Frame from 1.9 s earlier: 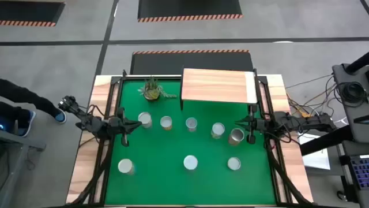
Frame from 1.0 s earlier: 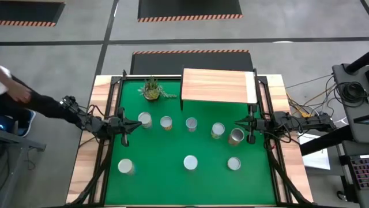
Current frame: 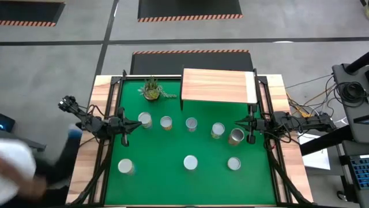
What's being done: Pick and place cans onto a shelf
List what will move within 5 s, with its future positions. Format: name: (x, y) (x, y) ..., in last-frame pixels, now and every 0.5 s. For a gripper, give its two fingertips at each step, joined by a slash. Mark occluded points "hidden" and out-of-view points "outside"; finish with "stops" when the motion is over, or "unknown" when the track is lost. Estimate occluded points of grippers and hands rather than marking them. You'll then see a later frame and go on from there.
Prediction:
robot's left gripper: (142, 123)/(142, 123) (142, 123)/(142, 123) (142, 123)/(142, 123) (142, 123)/(142, 123) (142, 123)/(142, 123) (142, 123)/(142, 123) (142, 123)/(142, 123) (140, 122)/(140, 122) (123, 126)/(123, 126) (120, 134)/(120, 134) (156, 123)/(156, 123)
robot's right gripper: (233, 124)/(233, 124) (233, 124)/(233, 124) (233, 124)/(233, 124) (233, 124)/(233, 124) (233, 124)/(233, 124) (233, 124)/(233, 124) (233, 124)/(233, 124) (233, 121)/(233, 121) (237, 116)/(237, 116) (238, 116)/(238, 115) (249, 108)/(249, 107)

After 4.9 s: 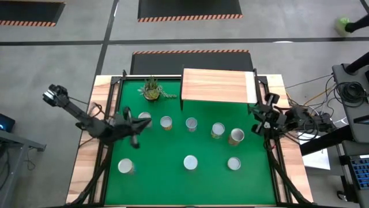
orange-labelled can: (167, 123) hidden hidden hidden hidden hidden hidden hidden hidden hidden (200, 86)
robot's left gripper: (152, 120)/(152, 120) (171, 137)/(171, 137) (164, 132)/(164, 132) (166, 120)/(166, 121) (167, 116)/(168, 127) (167, 115)/(168, 128) (167, 114)/(168, 127) (164, 116)/(165, 128) (164, 117)/(166, 126) (183, 105)/(184, 116) (194, 81)/(198, 91)
robot's right gripper: (247, 109)/(247, 109) (249, 110)/(249, 109) (242, 109)/(242, 109) (239, 106)/(239, 106) stops

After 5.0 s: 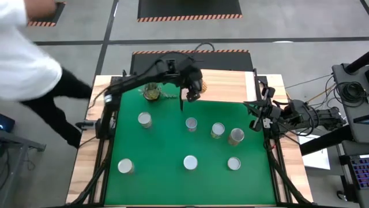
orange-labelled can: (200, 86) (197, 86) (197, 86) (197, 85) hidden hidden hidden (193, 76) stops
robot's left gripper: (194, 81)/(198, 91) (191, 85)/(195, 95) (192, 84)/(196, 95) (195, 83)/(198, 92) (199, 88)/(199, 89) (194, 75)/(194, 75) (196, 75)/(196, 75) (206, 100)/(206, 100) (201, 123)/(201, 123) (190, 130)/(190, 130) (188, 124)/(190, 130)

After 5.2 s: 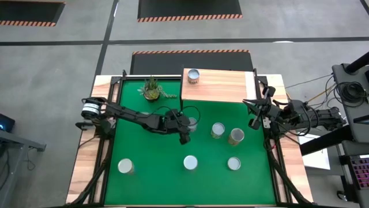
pale pink-labelled can: (191, 124) (191, 124) (191, 124) (192, 123) (199, 110) (197, 94) (193, 89) stops
robot's left gripper: (186, 121)/(190, 129) (186, 118)/(192, 130) (187, 119)/(192, 129) (188, 120)/(192, 129) (198, 116)/(200, 127) (191, 85)/(197, 94) (187, 84)/(193, 93) (188, 84)/(195, 93) (189, 85)/(195, 95) (186, 85)/(190, 97) (185, 91)/(185, 93)

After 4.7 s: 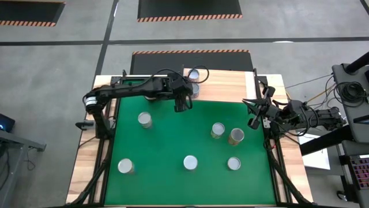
green-labelled can: (217, 131) (217, 131) (217, 131) (217, 131) (217, 131) (217, 131) (217, 131) (217, 131) (212, 128) (206, 114) (211, 100)
robot's left gripper: (184, 88)/(185, 96) (191, 102)/(191, 102) (182, 120)/(182, 121) (162, 115)/(162, 115) (157, 112)/(157, 112) (158, 113)/(158, 113) (160, 114)/(161, 114) stops
robot's right gripper: (237, 102)/(237, 102) (237, 102)/(237, 102) (231, 105)/(231, 105) (214, 121)/(214, 121) (217, 133)/(217, 132) (217, 132)/(218, 128) (218, 136)/(222, 124) (216, 137)/(219, 125) (211, 136)/(214, 127) (207, 117)/(212, 107) (213, 96)/(217, 86)

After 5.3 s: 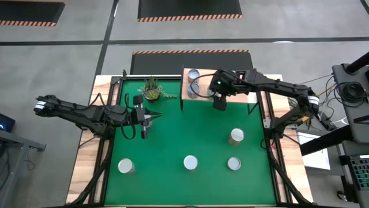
robot's left gripper: (162, 114)/(162, 115) (162, 114)/(162, 115) (162, 114)/(162, 115) (162, 114)/(162, 115) (158, 107)/(158, 107) (147, 118)/(147, 118) (146, 120)/(147, 120) (141, 114)/(149, 121) (140, 113)/(150, 121) (141, 115)/(150, 123) (143, 115)/(151, 122)
robot's right gripper: (213, 96)/(216, 86) (210, 96)/(214, 85) (209, 93)/(213, 81) (211, 114)/(213, 100) (202, 135)/(202, 120) (208, 133)/(208, 118) (211, 133)/(211, 117) stops

